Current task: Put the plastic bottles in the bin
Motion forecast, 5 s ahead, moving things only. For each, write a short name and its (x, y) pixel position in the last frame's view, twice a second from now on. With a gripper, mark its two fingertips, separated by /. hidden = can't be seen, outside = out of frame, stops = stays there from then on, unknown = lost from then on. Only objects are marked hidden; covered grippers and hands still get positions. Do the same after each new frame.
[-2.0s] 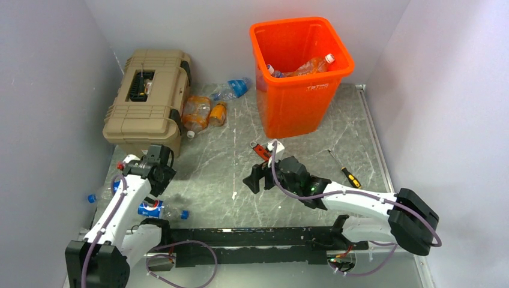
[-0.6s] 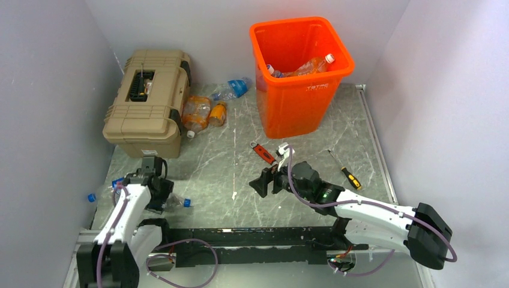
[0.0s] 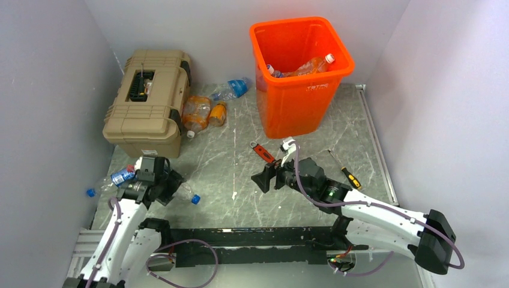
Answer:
Pepsi bottle with round logo: (169, 187) (181, 150) (198, 114) (214, 130) (212, 129) (215, 131) (218, 131) (232, 115) (299, 42) (301, 38) (284, 58)
robot's left gripper: (174, 195)/(184, 181) (183, 164)/(195, 156) (204, 117)/(214, 123) (216, 135)/(224, 151) (212, 129)/(222, 144) (215, 131)/(226, 146) (215, 132)/(226, 146) (198, 124)/(219, 141) (183, 121)/(207, 133) stops
robot's right gripper: (252, 176)/(268, 166) (252, 169)/(269, 158) (254, 149)/(270, 134) (232, 123)/(248, 107) (217, 125)/(234, 110) (204, 122)/(220, 108) (204, 119)/(214, 110) (219, 107)/(232, 97) (293, 21)/(316, 18) (298, 21)/(315, 23) (279, 38)/(293, 40)

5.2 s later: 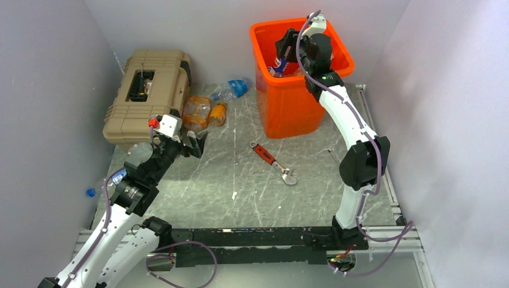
Pepsi bottle with round logo: (282, 62) (278, 67) (273, 69) stops
robot's left gripper: (182, 121)/(206, 131) (183, 122)/(207, 133) (174, 122)/(200, 129) (145, 156)/(168, 142) (135, 185)/(150, 162) (132, 194)/(133, 169) (129, 192)/(124, 168) (130, 196)/(121, 175) (124, 191)/(114, 170) (118, 185)/(111, 167) (120, 182)/(115, 169)
robot's right gripper: (277, 43)/(293, 45) (273, 38)/(296, 39) (259, 61)/(282, 54) (243, 156)/(258, 143) (248, 171)/(261, 160) (251, 173)/(264, 160) (254, 176)/(266, 162) (252, 187)/(263, 170) (255, 188)/(266, 171) stops

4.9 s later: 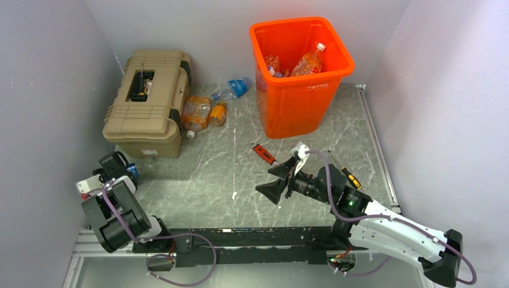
clear bottle with blue label and cap: (124, 173) (119, 164) (104, 127) (188, 106) (224, 118) (225, 142) (226, 142) (225, 142) (226, 143) (241, 141) (276, 121)
robot's left gripper: (119, 181)/(114, 168) (109, 174)/(104, 160) (96, 126)/(97, 110) (212, 70)/(225, 71) (227, 120)/(233, 133) (232, 135)/(237, 150) (233, 135)/(239, 151) (233, 134)/(238, 150) (231, 136)/(238, 152) (226, 128)/(239, 153) (219, 122)/(235, 146)
robot's right gripper: (256, 186)/(268, 170) (256, 187)/(267, 171) (257, 186)/(268, 169) (258, 173)/(274, 159) (263, 149)/(283, 136) (241, 121)/(262, 108) (224, 126)/(242, 112) (222, 129)/(235, 119) (225, 128)/(231, 123) (245, 124)/(253, 119) (294, 107)/(303, 102)

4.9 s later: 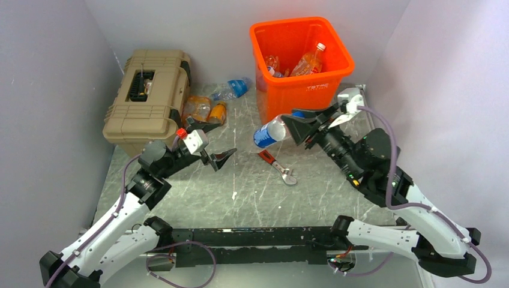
clear bottle with blue label and cap: (270, 134) (294, 83) (294, 77) (293, 71) (291, 69) (288, 70) (292, 72) (294, 67) (289, 54) (284, 67) (283, 68)
robot's left gripper: (221, 124)/(236, 148) (204, 114)/(225, 132) (193, 111)/(218, 125) (195, 112)/(219, 126) (196, 112)/(220, 127) (186, 111)/(212, 123) (180, 110)/(207, 124) (216, 119)/(233, 139) stops
robot's right gripper: (284, 114)/(292, 109) (312, 70)/(324, 67) (326, 15)/(338, 17) (309, 40)/(317, 42) (294, 49)/(302, 50) (285, 50)/(294, 50) (294, 53)/(303, 54) (305, 48)/(314, 51) (299, 25)/(308, 27) (278, 41)/(300, 43) (279, 18)/(306, 21)

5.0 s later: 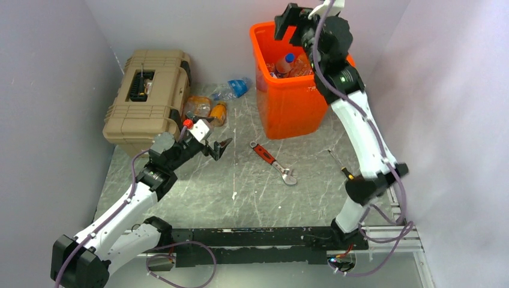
small orange juice bottle: (217, 114) (217, 114) hidden (217, 114) (218, 114) (221, 114) (222, 113) (222, 114) (217, 103) (219, 100) (233, 142)
robot's left gripper: (214, 119)/(231, 138) (205, 116)/(226, 132) (209, 117)/(229, 130) (215, 108)/(235, 116) (214, 111)/(233, 119) (214, 110)/(231, 119) (215, 113)/(229, 120) (215, 115)/(228, 120) (211, 117)/(224, 122) (211, 99)/(225, 109) (232, 141)/(238, 157)
robot's right gripper: (276, 18)/(304, 20) (270, 107)/(291, 99) (272, 163)/(289, 158) (274, 173)/(290, 168) (273, 180)/(289, 174) (275, 180)/(291, 173) (276, 179)/(292, 173) (277, 179)/(293, 173) (277, 173)/(294, 167) (269, 168)/(286, 162) (265, 161)/(278, 149)

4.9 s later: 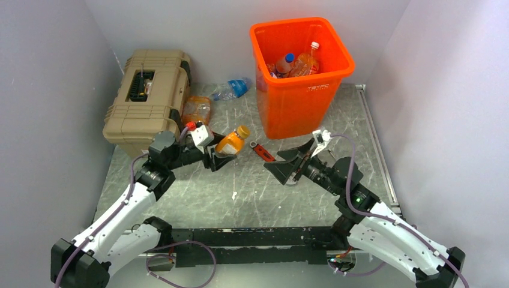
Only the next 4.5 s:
small orange juice bottle: (232, 141) (239, 150) (239, 150) (238, 151) (240, 153) (245, 153) (270, 105) (295, 54) (317, 47) (308, 55)
robot's left gripper: (229, 140)/(236, 155) (239, 146)/(243, 164) (239, 146)/(243, 164) (237, 146)/(242, 164) (237, 145)/(243, 168) (238, 143)/(244, 170) (232, 137)/(242, 163) (223, 128)/(238, 151) stops
robot's right gripper: (265, 163)/(277, 152) (252, 145)/(262, 136) (243, 142)/(253, 135) (242, 142)/(247, 138) (243, 147)/(248, 143) (249, 144)/(255, 139) (280, 102)/(291, 97) (296, 47)/(311, 47) (327, 35)/(339, 39) (302, 48)/(313, 50)

